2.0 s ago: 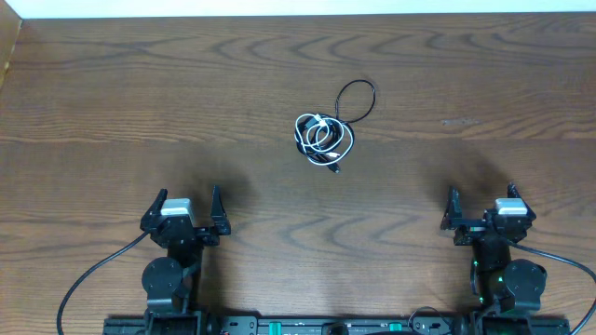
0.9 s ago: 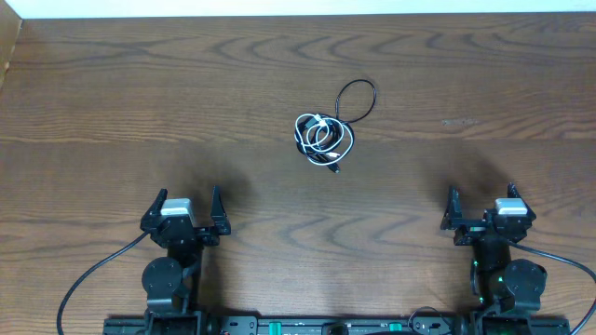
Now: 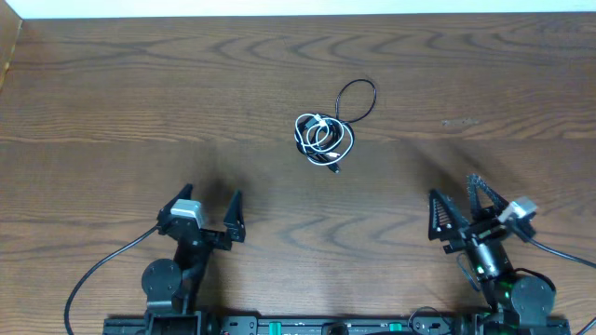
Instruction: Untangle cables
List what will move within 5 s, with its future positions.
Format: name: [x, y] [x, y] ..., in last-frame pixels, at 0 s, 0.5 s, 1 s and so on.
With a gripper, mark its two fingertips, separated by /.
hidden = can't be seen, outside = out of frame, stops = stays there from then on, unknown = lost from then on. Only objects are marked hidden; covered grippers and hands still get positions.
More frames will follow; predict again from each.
white cable: [323, 139] [323, 139] [323, 139] [323, 139] [323, 139] [323, 139] [322, 139] [318, 140] [315, 140] [314, 142] [313, 146]
black cable: [334, 128] [334, 128] [334, 128] [334, 128] [334, 128] [334, 128] [334, 129] [330, 131] [328, 131] [326, 133] [323, 136]
robot's left gripper: [190, 185]/[236, 191] [183, 148]/[238, 170] [202, 89]/[251, 100] [252, 114]/[294, 121] [238, 141]/[278, 132] [230, 144]/[269, 130] stops
robot's right gripper: [435, 190]/[468, 178] [478, 168]/[519, 157] [434, 105]/[484, 96] [336, 129]/[372, 129] [324, 146]/[352, 149] [315, 123]/[337, 125] [322, 125]/[341, 128] [321, 131]/[328, 132] [318, 138]/[318, 138] [313, 131]/[326, 132] [320, 142]/[320, 142]

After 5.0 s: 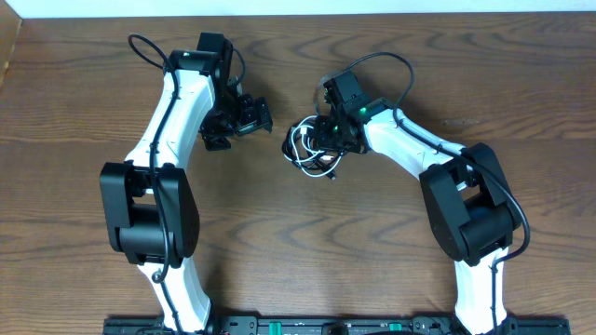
white cable: [313, 146] [310, 106] [333, 119] [338, 138] [343, 156] [346, 171] [346, 171] [346, 171] [345, 172] [346, 163] [350, 140]
black cable: [323, 136] [328, 115] [355, 151] [354, 154] [354, 157] [354, 160] [355, 158] [356, 157] [355, 158] [353, 157] [347, 155]
robot's left gripper: [230, 145]/[269, 130] [230, 145]/[269, 130] [230, 145]/[269, 130] [230, 145]/[269, 130] [230, 145]/[269, 130] [236, 156]/[274, 138] [268, 156]/[306, 142] [279, 149]/[320, 146] [301, 139]/[315, 139] [312, 140]/[313, 140] [310, 80]/[312, 80]
robot's right gripper: [320, 142]/[320, 142] [313, 90]/[313, 90] [345, 93]/[345, 93] [352, 105]/[352, 105] [340, 107]/[343, 108] [309, 121]/[350, 129] [315, 124]/[359, 131] [340, 127]/[384, 139] stops

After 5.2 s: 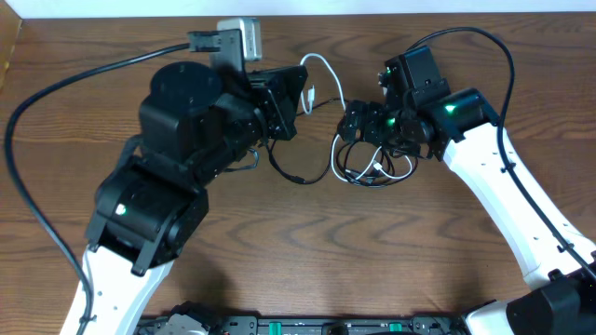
white cable: [352, 130] [334, 131] [322, 131] [317, 132] [303, 130] [292, 137] [281, 145] [269, 147] [253, 141] [253, 156] [267, 184]
black cable: [345, 154] [340, 154] [335, 156] [335, 160] [333, 164] [337, 159] [340, 155] [344, 154] [350, 156] stops
robot's left gripper: [301, 68]/[303, 68] [246, 85]/[248, 85] [241, 84]/[242, 83] [252, 84]/[254, 83] [222, 71]/[224, 70] [206, 76]/[207, 74] [185, 106]/[187, 104] [93, 157]/[94, 155] [120, 88]/[121, 86] [145, 113]/[147, 111] [167, 148]/[192, 129]
robot's right gripper: [340, 128]/[384, 140] [376, 133]/[424, 146] [344, 172]/[385, 159] [328, 175]/[364, 162] [321, 185]/[346, 174] [303, 205]/[323, 196] [322, 204]/[322, 204] [449, 143]/[449, 143] [449, 150]/[449, 150] [398, 164]/[427, 177] [396, 163]/[438, 182]

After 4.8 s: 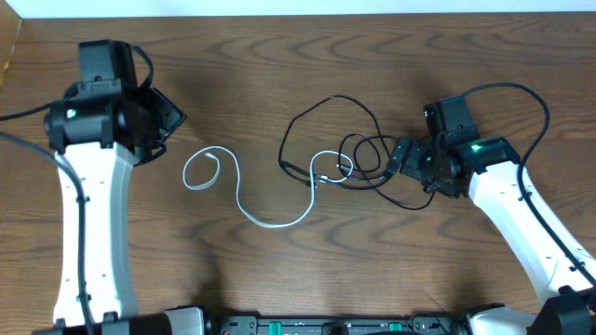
white cable: [266, 184] [268, 184] [268, 184] [268, 184] [270, 181] [270, 162] [263, 125] [229, 152] [230, 169] [226, 175] [223, 179]
robot's left gripper: [149, 139]/[172, 116] [219, 148]/[249, 135] [276, 162]/[305, 158] [306, 162]/[328, 160] [315, 167]/[316, 167] [314, 116]/[316, 116] [254, 89]/[255, 88] [201, 118]/[203, 117] [217, 138]/[218, 138] [196, 147]/[201, 144] [193, 158]/[210, 147]

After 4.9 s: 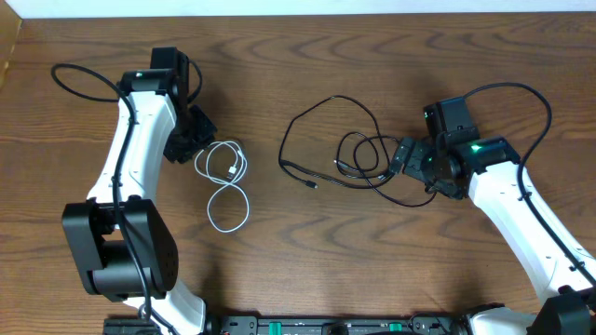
white cable: [223, 179] [223, 179] [223, 179] [223, 179] [223, 179] [225, 176] [211, 137] [205, 82] [185, 77] [159, 55] [101, 39]
robot's left gripper: [190, 156]/[203, 147] [215, 172]/[240, 161] [224, 167]/[253, 161] [223, 164]/[248, 160] [232, 167]/[247, 165] [240, 160]/[241, 160] [208, 99]/[209, 99] [199, 37]/[200, 36] [175, 29]/[177, 29] [162, 5]/[164, 5] outside

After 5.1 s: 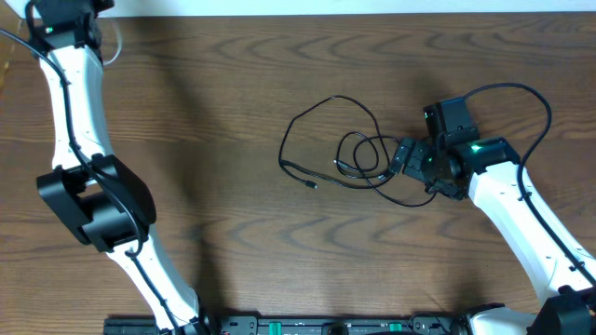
white cable: [88, 37] [94, 57] [89, 54] hidden [89, 54] stops
robot's left gripper: outside [45, 26]/[88, 9] [17, 9]/outside [177, 95]/[212, 72] [286, 103]/[323, 99] [319, 102]/[360, 98] [324, 115]/[363, 104] [352, 114]/[389, 102] [348, 123]/[384, 113] [368, 118]/[387, 114] [372, 116]/[374, 115]
robot's right gripper: [397, 161]/[439, 180] [397, 161]/[439, 180] [397, 161]/[439, 181] [397, 161]/[439, 181] [400, 171]/[444, 184] [407, 183]/[454, 176] [367, 176]/[405, 180] [384, 166]/[421, 164] [390, 169]/[430, 169] stops

